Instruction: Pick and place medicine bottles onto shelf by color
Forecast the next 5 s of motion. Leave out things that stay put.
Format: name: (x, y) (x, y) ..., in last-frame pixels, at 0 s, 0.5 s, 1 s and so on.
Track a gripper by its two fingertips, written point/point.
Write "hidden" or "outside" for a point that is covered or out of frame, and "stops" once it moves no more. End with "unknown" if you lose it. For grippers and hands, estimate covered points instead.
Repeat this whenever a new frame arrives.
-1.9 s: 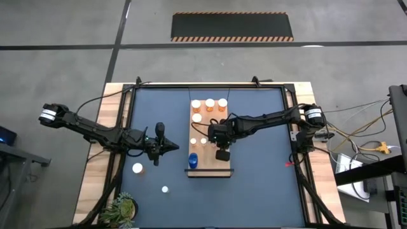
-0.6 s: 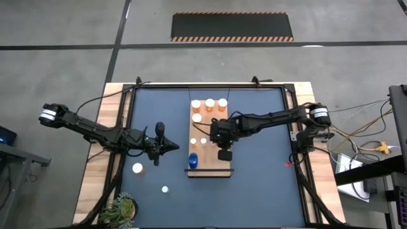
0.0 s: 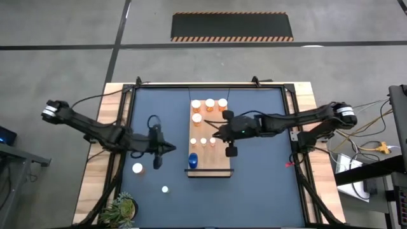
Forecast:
large orange bottle with white cap: (139, 169) (139, 169) (139, 169) (139, 170) (140, 170) (138, 169) hidden hidden hidden hidden (210, 121)
robot's left gripper: (177, 148)/(177, 148) (149, 164)/(149, 164) (135, 161)/(142, 167) (132, 162)/(141, 168) (135, 165)/(144, 171) (134, 164)/(142, 170) (132, 165)/(140, 172) (140, 171)/(146, 176) (150, 162)/(154, 171) (183, 130)/(183, 139) (206, 115)/(206, 123)
robot's right gripper: (212, 136)/(212, 136) (215, 137)/(215, 137) (217, 139)/(217, 139) (217, 139)/(217, 139) (217, 139)/(217, 139) (217, 139)/(217, 139) (217, 139)/(217, 139) (218, 139)/(218, 139) (225, 137)/(225, 137) (232, 137)/(232, 137) (237, 135)/(237, 135)

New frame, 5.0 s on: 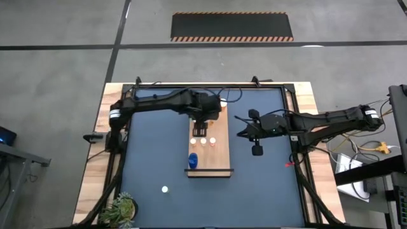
robot's left gripper: (205, 116)/(205, 124) (212, 115)/(212, 123) (213, 116)/(213, 124) (213, 117)/(213, 125) (212, 114)/(211, 125) (206, 123)/(204, 136) (184, 120)/(184, 133) (174, 110)/(178, 122) (165, 96)/(173, 106) stops
robot's right gripper: (237, 135)/(237, 135) (238, 136)/(238, 136) (238, 136)/(238, 136) (238, 136)/(238, 136) (236, 136)/(236, 136) (230, 131)/(230, 131) (218, 123)/(218, 123) (215, 120)/(215, 120) stops

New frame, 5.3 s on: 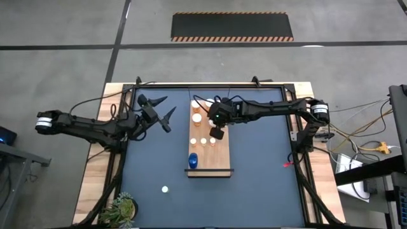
robot's left gripper: (168, 97)/(175, 106) (167, 97)/(175, 106) (167, 97)/(175, 106) (167, 97)/(175, 106) (168, 97)/(175, 106) (190, 116)/(192, 126) (196, 112)/(197, 116) stops

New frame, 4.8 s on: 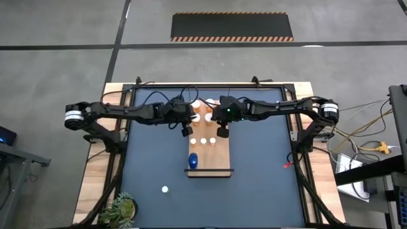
robot's left gripper: (196, 115)/(196, 116) (196, 115)/(197, 117) (195, 116)/(195, 118) (195, 116)/(195, 118) (195, 116)/(195, 118) (195, 125)/(195, 126) (183, 164)/(184, 166) (165, 191)/(166, 193) (160, 185)/(166, 194) (162, 186)/(167, 193) (165, 191)/(167, 194)
robot's right gripper: (211, 119)/(211, 119) (207, 115)/(207, 115) (210, 119)/(210, 119) (209, 117)/(209, 117) (208, 105)/(208, 105) (212, 102)/(212, 102) (217, 128)/(217, 128) stops

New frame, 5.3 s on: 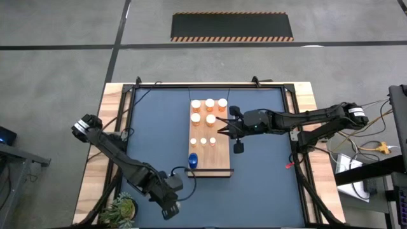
small white bottle: (177, 204) (182, 192) (195, 139) (212, 139) hidden hidden hidden hidden (210, 153) stops
robot's left gripper: (172, 200)/(174, 204) (179, 190)/(179, 194) (195, 141)/(195, 146) (209, 135)/(209, 139) (211, 141)/(210, 145) (212, 146)/(211, 150) (211, 147)/(210, 151) (210, 151)/(209, 155) (210, 150)/(209, 156) (212, 146)/(210, 153) (211, 158)/(208, 166)
robot's right gripper: (217, 131)/(217, 131) (228, 131)/(228, 131) (234, 131)/(234, 131) (236, 133)/(236, 133) (238, 134)/(238, 134) (238, 134)/(238, 134) (238, 135)/(238, 135) (238, 135)/(238, 135) (238, 135)/(238, 135) (236, 135)/(236, 135) (231, 134)/(231, 134)

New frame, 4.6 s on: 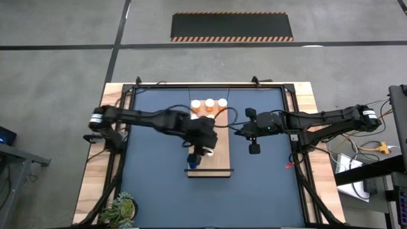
robot's left gripper: (214, 146)/(211, 153) (207, 159)/(204, 167) (191, 154)/(189, 161) (187, 152)/(184, 160) stops
robot's right gripper: (234, 134)/(234, 134) (229, 134)/(229, 134) (224, 133)/(224, 133) (219, 138)/(219, 138) (212, 147)/(212, 144) (209, 149)/(209, 149) (211, 153)/(211, 153) (213, 152)/(213, 152) (219, 151)/(219, 151) (222, 155)/(221, 148) (222, 157)/(221, 149)

